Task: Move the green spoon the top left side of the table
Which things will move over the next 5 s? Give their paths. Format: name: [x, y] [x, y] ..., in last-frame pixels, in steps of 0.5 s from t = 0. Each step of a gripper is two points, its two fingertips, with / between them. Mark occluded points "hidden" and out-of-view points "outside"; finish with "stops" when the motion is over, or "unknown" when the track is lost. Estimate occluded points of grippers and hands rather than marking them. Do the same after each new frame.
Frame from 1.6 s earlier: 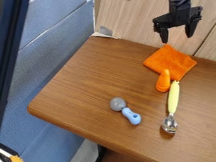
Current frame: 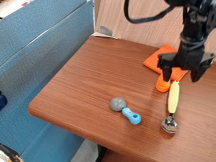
green-handled metal spoon: [172, 107] [173, 108] [174, 108] [176, 109] [177, 109] [211, 115] [192, 76] [157, 53] [128, 46] [124, 58] [125, 59]
black robot gripper: [166, 81]/[194, 82] [167, 88]/[190, 89] [168, 95]/[185, 97] [168, 101]/[182, 103] [170, 101]/[183, 103] [204, 102]/[215, 105] [182, 65]/[197, 65] [147, 46]/[161, 44] [119, 42]/[131, 40] [116, 55]/[128, 54] [112, 56]/[129, 54]

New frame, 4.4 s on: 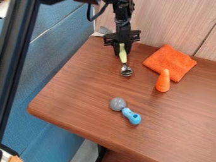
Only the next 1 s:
black robot gripper: [117, 55]/[128, 54] [113, 56]/[128, 54] [112, 56]/[130, 54]

